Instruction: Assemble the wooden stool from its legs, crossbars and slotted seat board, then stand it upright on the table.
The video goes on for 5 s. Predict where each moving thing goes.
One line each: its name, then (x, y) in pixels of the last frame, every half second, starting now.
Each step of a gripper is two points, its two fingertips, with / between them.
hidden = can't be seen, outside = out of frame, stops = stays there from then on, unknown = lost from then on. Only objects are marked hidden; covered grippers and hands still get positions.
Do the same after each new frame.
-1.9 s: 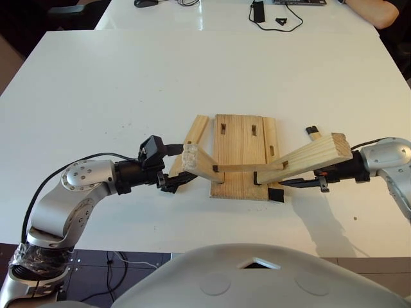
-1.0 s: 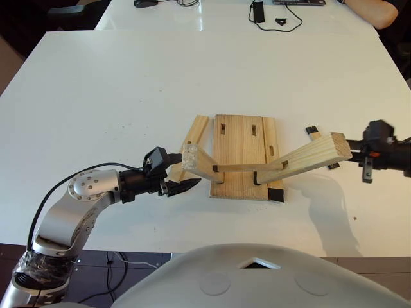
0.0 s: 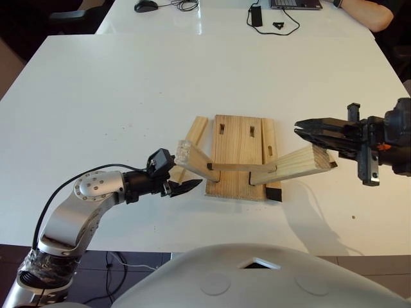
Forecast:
wooden stool seat with two legs and crossbar: (246, 159) (240, 157) (243, 154) (243, 153) (242, 152) (243, 150) (242, 148) (243, 146) (244, 145) (242, 144) (241, 144)
left gripper: (192, 158)/(203, 180) (194, 156)/(205, 177) (182, 147)/(194, 168) (204, 157)/(214, 179) (235, 148)/(245, 163) (244, 138)/(254, 150) (237, 140)/(247, 153) (217, 151)/(225, 166) (162, 140)/(170, 150) (165, 128)/(175, 139) (171, 125)/(182, 138)
right gripper: (295, 124)/(294, 130) (285, 113)/(283, 119) (288, 119)/(287, 125) (285, 118)/(284, 124) (280, 115)/(279, 121) (278, 113)/(276, 119) (276, 112)/(274, 118) (283, 101)/(282, 107) (307, 123)/(303, 127) (298, 141)/(297, 148) (295, 144)/(294, 150)

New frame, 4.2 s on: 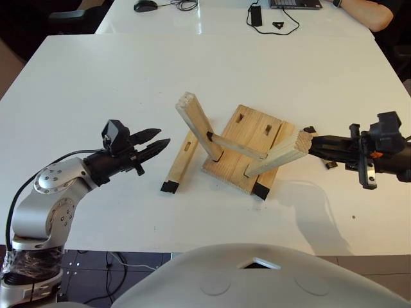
left gripper: (161, 130)/(171, 139) (167, 127)/(178, 138) (174, 124)/(185, 137) (178, 119)/(190, 134) (178, 110)/(190, 126) (183, 111)/(194, 130) (187, 112)/(198, 132) (191, 116)/(202, 136) (192, 121)/(203, 143) (190, 125)/(203, 150) (186, 136)/(200, 165)
right gripper: (301, 140)/(299, 146) (297, 142)/(296, 149) (294, 145)/(292, 151) (291, 147)/(290, 154) (294, 150)/(292, 158) (297, 151)/(295, 160) (299, 143)/(297, 153) (299, 136)/(297, 147) (298, 136)/(295, 147) (297, 136)/(292, 149) (291, 140)/(283, 154)

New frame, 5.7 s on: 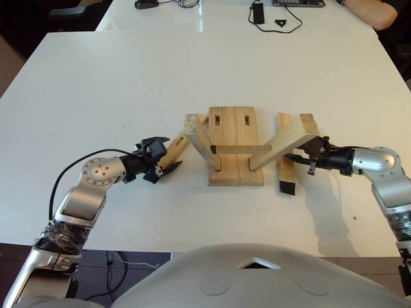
wooden stool seat with two legs and crossbar: (243, 143) (243, 143) (243, 143) (244, 154) (243, 154) (236, 149) (234, 148) (231, 143) (229, 134) (225, 128) (225, 128)
slotted wooden leg with black tip: (177, 148) (171, 142) (173, 144) (171, 142) (169, 141) (169, 142) (168, 143) (166, 143) (163, 143) stops
slotted wooden leg with black tip: (286, 153) (301, 146) stops
left gripper: (170, 139)/(183, 161) (159, 133)/(173, 153) (184, 128)/(198, 152) (222, 126)/(238, 151) (240, 124)/(257, 149) (214, 116)/(231, 139) (185, 111)/(200, 131) (185, 121)/(198, 144) (200, 143)/(212, 168) (213, 153)/(223, 180) (169, 105)/(187, 129)
right gripper: (289, 144)/(283, 155) (305, 139)/(299, 149) (299, 148)/(293, 156) (283, 164)/(280, 174) (276, 161)/(274, 170) (273, 148)/(269, 160) (252, 194)/(253, 214) (246, 188)/(246, 206) (255, 151)/(250, 166) (259, 123)/(252, 135) (310, 111)/(298, 125)

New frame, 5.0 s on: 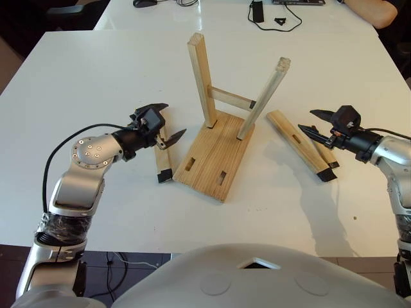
short wooden crossbar with black ends: (322, 147) (322, 147) (323, 148) (324, 147) (326, 145) (287, 112) (246, 124) (231, 131) (226, 136) (213, 134) (153, 112)
left gripper: (169, 105)/(187, 129) (168, 119)/(181, 142) (182, 155)/(189, 182) (187, 155)/(195, 182) (190, 147)/(200, 173) (214, 110)/(228, 137) (232, 111)/(243, 139) (239, 121)/(247, 148) (237, 130)/(242, 145) (224, 130)/(229, 144) (159, 107)/(166, 119)
right gripper: (310, 111)/(298, 125) (331, 122)/(317, 132) (336, 142)/(325, 152) (330, 148)/(320, 156) (334, 146)/(324, 153) (296, 115)/(290, 128) (257, 128)/(255, 144) (241, 134)/(241, 151) (236, 140)/(234, 157) (238, 141)/(237, 159) (246, 134)/(243, 151)

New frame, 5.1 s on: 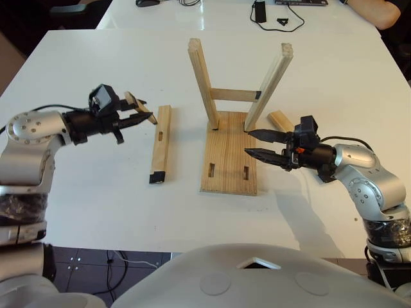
slotted wooden leg with black tip: (160, 144) (160, 144) (160, 147) (160, 163) (161, 164) stops
short wooden crossbar with black ends: (141, 108) (146, 117) (149, 129) (150, 145) (154, 145) (155, 144) (156, 144) (154, 145) (151, 146) (149, 147) (148, 148)
left gripper: (146, 102)/(153, 114) (153, 112)/(156, 124) (156, 124)/(159, 135) (159, 141)/(160, 153) (162, 141)/(163, 152) (162, 143)/(165, 153) (164, 149)/(170, 160) (165, 136)/(173, 148) (166, 119)/(175, 132) (166, 102)/(176, 115) (174, 94)/(184, 110)

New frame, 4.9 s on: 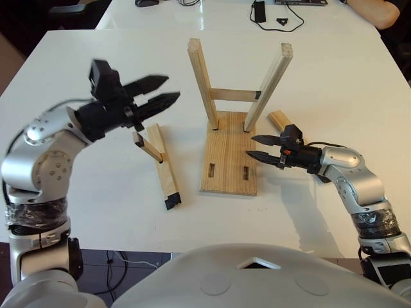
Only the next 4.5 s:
slotted wooden leg with black tip: (163, 166) (154, 163) (122, 152) (98, 149) (98, 149) (98, 149) (98, 149) (118, 158) (138, 154) (206, 129)
short wooden crossbar with black ends: (148, 148) (140, 144) (109, 131) (82, 128) (82, 130) (83, 131) (83, 131) (105, 142) (110, 138) (134, 112)
left gripper: (169, 78)/(180, 94) (182, 168)/(187, 186) (140, 168)/(145, 184) (113, 150)/(124, 165) (76, 136)/(89, 153) (79, 141)/(91, 159) (81, 146)/(94, 165) (107, 153)/(118, 167) (128, 151)/(140, 165) (180, 136)/(195, 156)
right gripper: (251, 138)/(245, 152) (253, 138)/(247, 151) (256, 140)/(249, 153) (260, 144)/(253, 157) (262, 143)/(254, 155) (260, 142)/(253, 154) (258, 141)/(253, 154) (259, 139)/(252, 152) (259, 124)/(255, 142) (247, 125)/(243, 150)

